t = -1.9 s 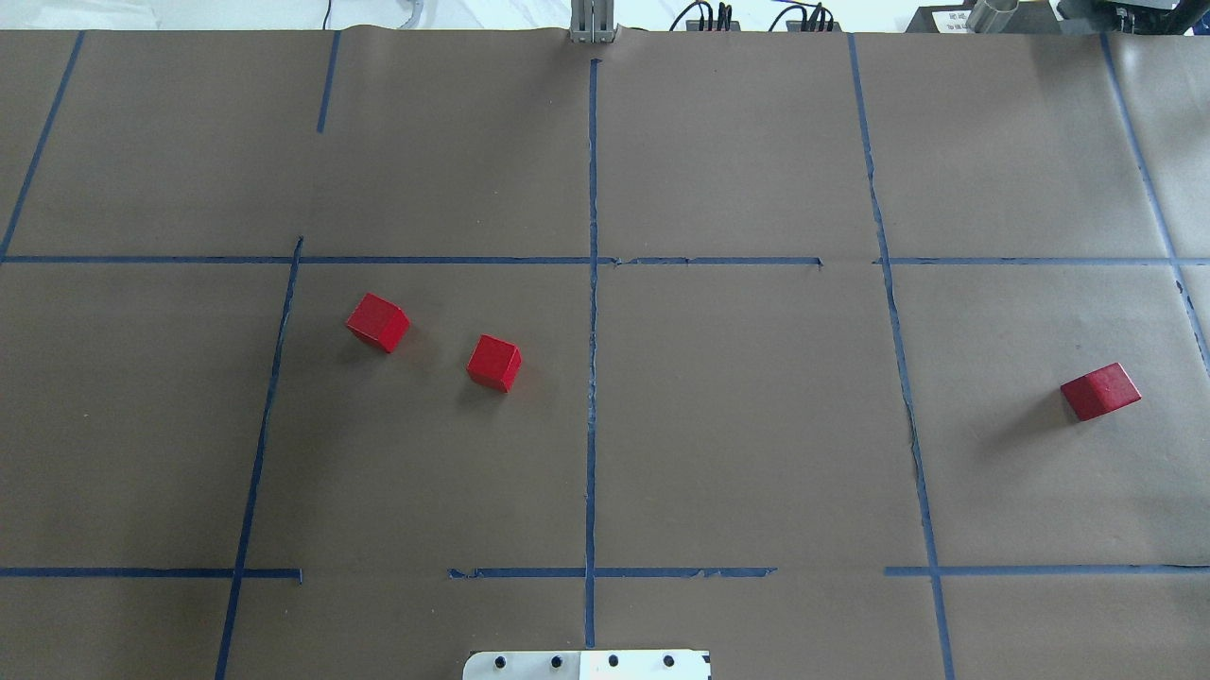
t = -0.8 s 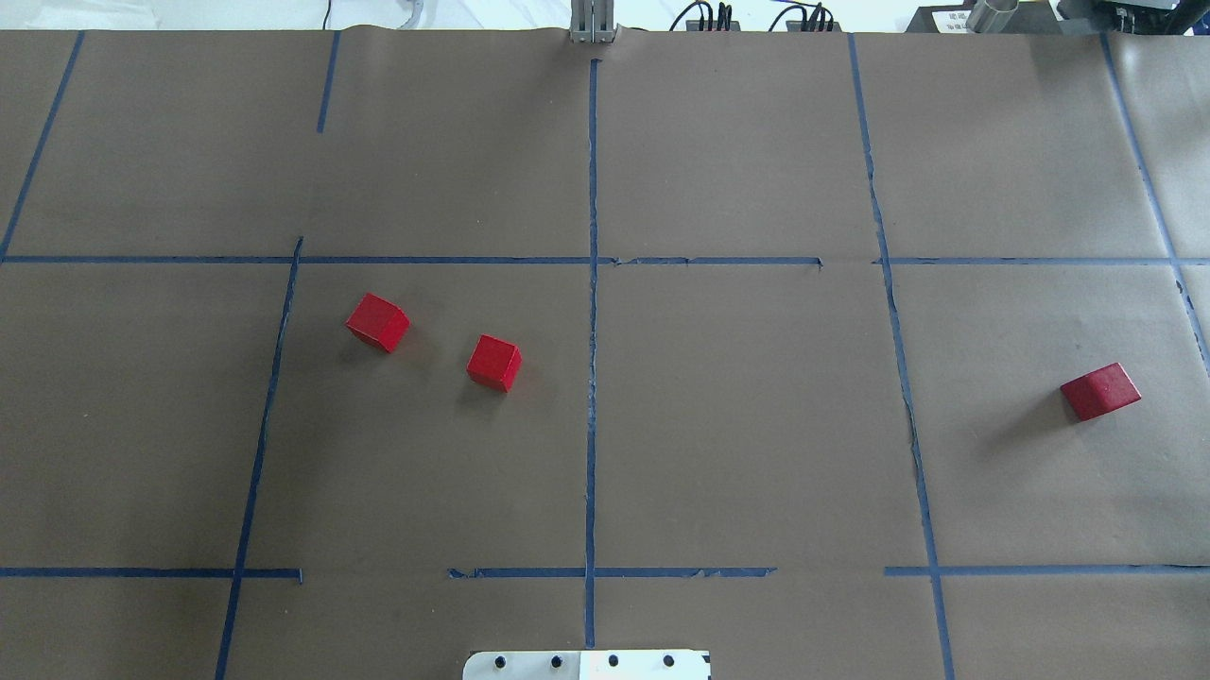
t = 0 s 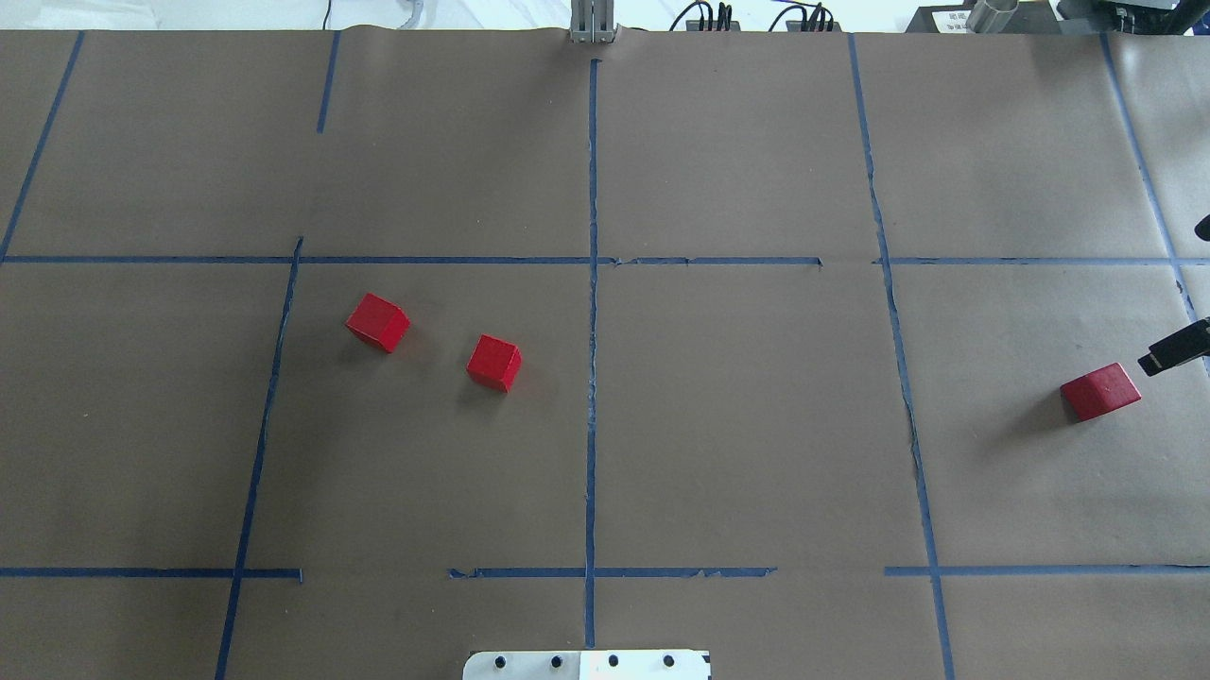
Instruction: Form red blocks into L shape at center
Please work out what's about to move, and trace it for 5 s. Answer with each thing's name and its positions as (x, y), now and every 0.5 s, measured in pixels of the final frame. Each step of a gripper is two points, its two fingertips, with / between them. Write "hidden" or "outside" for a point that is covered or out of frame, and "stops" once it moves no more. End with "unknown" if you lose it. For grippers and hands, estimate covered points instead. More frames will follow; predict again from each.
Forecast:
red cube: (1100, 391) (1100, 391) (1100, 391) (1085, 385) (1018, 368) (855, 363) (615, 379) (590, 391) stops
robot's right gripper: (1137, 375)/(1199, 350) (1095, 378)/(1154, 357) (1081, 384)/(1138, 365) (1081, 387)/(1116, 375) (996, 358)/(1032, 348) (758, 361)/(799, 357) (598, 366)/(640, 368) (572, 379)/(613, 383) stops

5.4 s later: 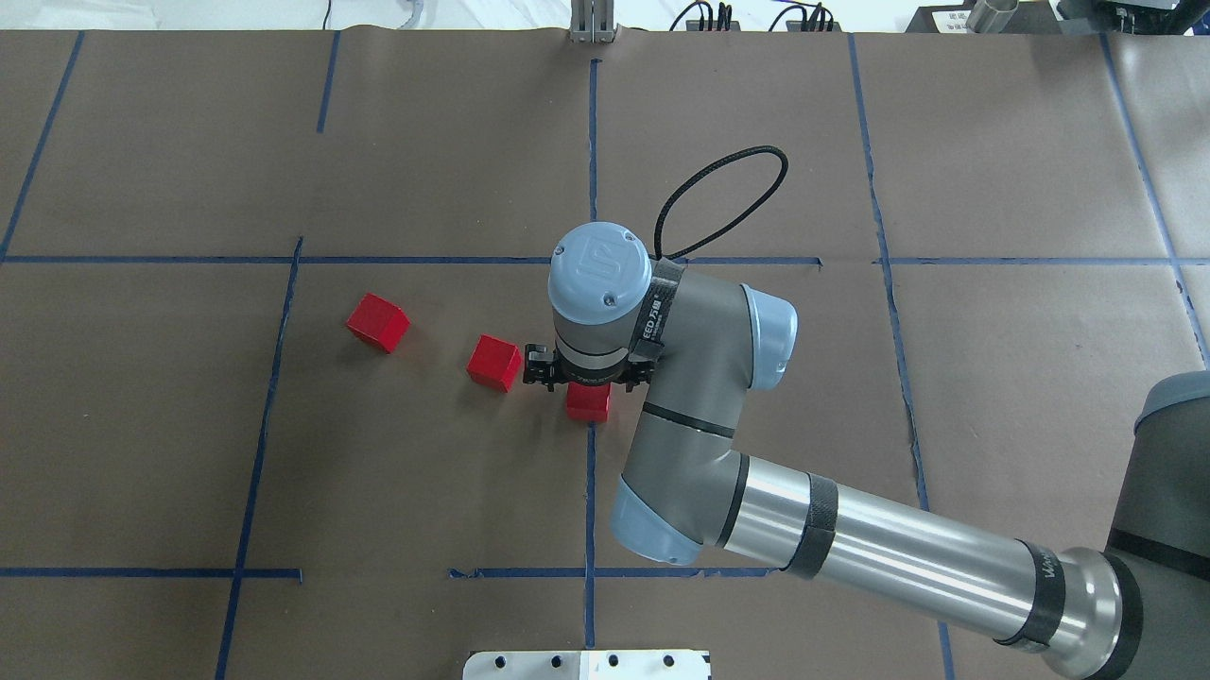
red cube: (493, 363) (493, 363) (493, 363) (493, 363) (493, 363) (493, 363) (493, 363) (497, 359) (525, 343) (570, 333) (580, 340)
robot's left gripper: outside outside outside (190, 283)/(251, 306) (395, 322)/(459, 344) (459, 346)/(525, 366) (459, 338)/(522, 358) (480, 341)/(518, 352) (519, 318)/(558, 327) (556, 311)/(595, 318) (565, 327)/(604, 334)
robot's right gripper: (559, 384)/(629, 384) (561, 342)/(635, 345) (673, 299)/(749, 307) (809, 294)/(882, 293) (871, 303)/(942, 296) (879, 308)/(950, 301) stops

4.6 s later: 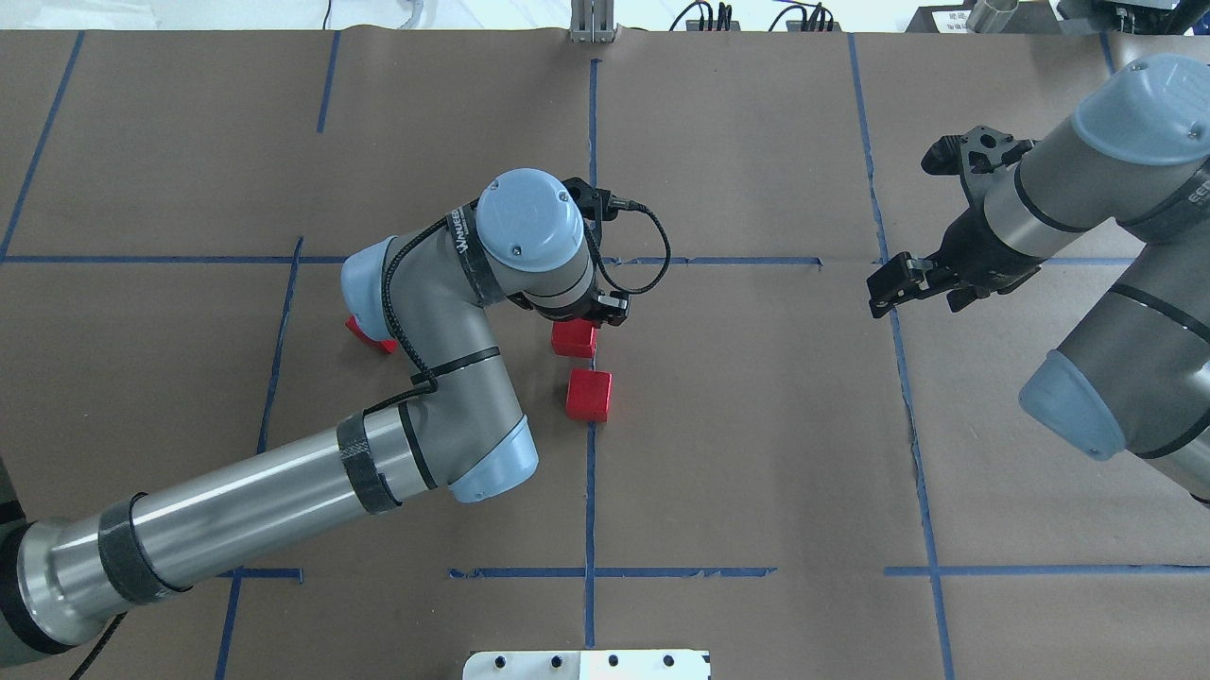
red cube: (575, 332) (580, 341) (586, 349) (592, 357) stops
robot's left gripper: (557, 313)/(597, 321) (565, 328)/(605, 335) (570, 339)/(610, 346) (576, 342)/(615, 349) (578, 348)/(618, 354) (575, 352)/(619, 359) (567, 341)/(635, 352) (541, 289)/(613, 299) (435, 235)/(503, 255) (340, 254)/(402, 276) (344, 294)/(405, 310)

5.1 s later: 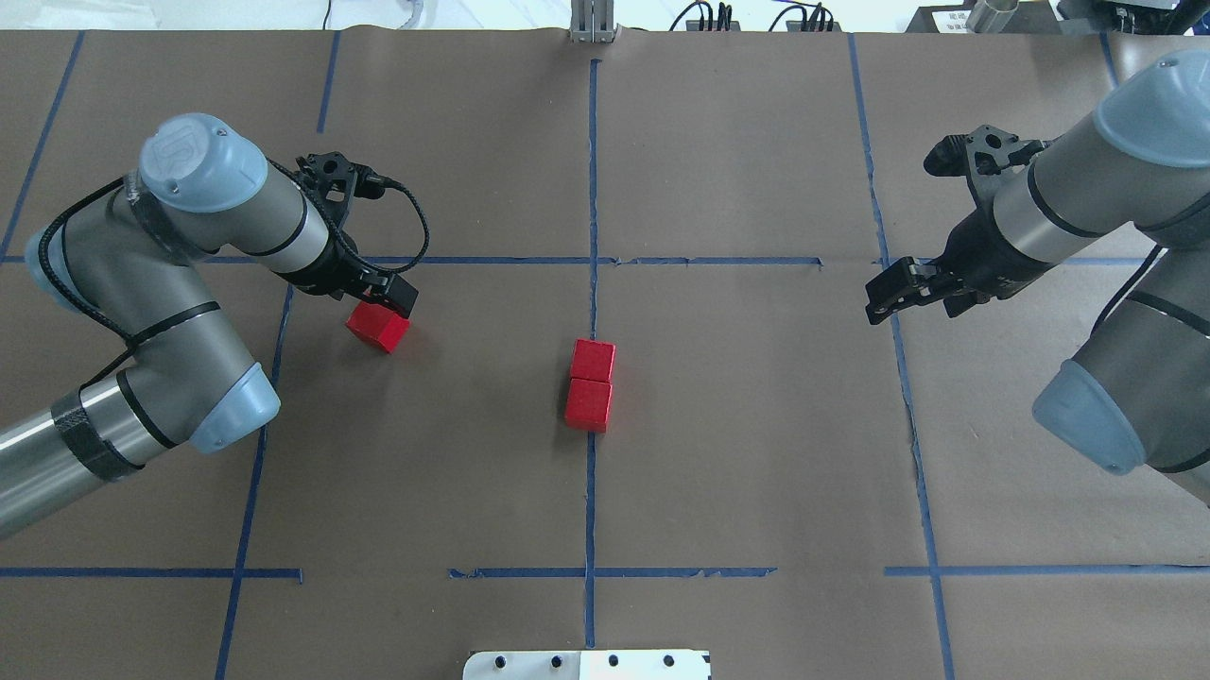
red cube: (378, 323) (378, 323) (378, 323) (399, 313) (421, 303) (455, 316) (494, 333) (520, 345) (531, 352) (540, 358) (546, 360)
robot's left gripper: (344, 296)/(406, 313) (347, 309)/(409, 326) (353, 309)/(407, 325) (362, 296)/(399, 307) (392, 296)/(435, 286) (457, 345)/(483, 310) (482, 353)/(490, 313) (507, 373)/(510, 333) (523, 383)/(526, 343) stops

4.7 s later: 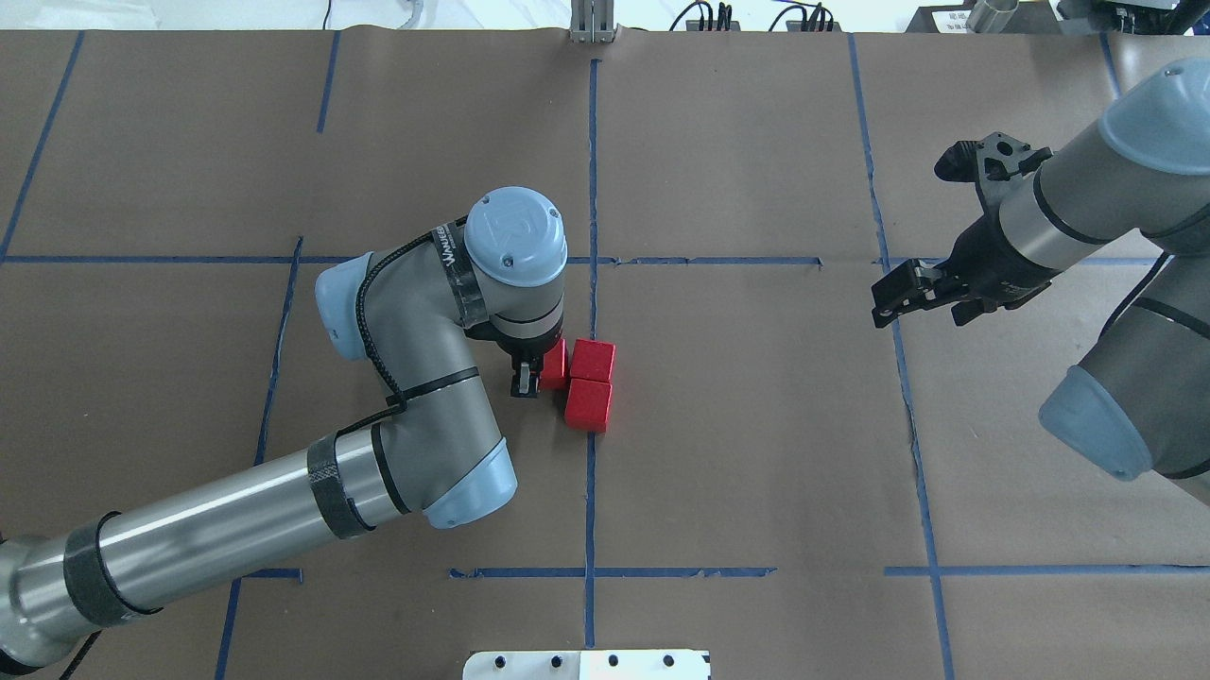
robot's left gripper: (530, 385)/(533, 346) (533, 382)/(536, 343) (534, 380)/(537, 341) (535, 381)/(539, 341) (537, 386)/(542, 345) (537, 397)/(544, 330) (516, 373)/(536, 303) (395, 330)/(444, 265) (176, 276)/(253, 234) outside outside
robot's right gripper: (879, 320)/(952, 318) (879, 320)/(952, 318) (878, 320)/(952, 318) (878, 320)/(952, 318) (878, 321)/(952, 318) (878, 321)/(951, 319) (884, 317)/(957, 315) (985, 268)/(1063, 278) (1116, 234)/(1195, 246) outside outside

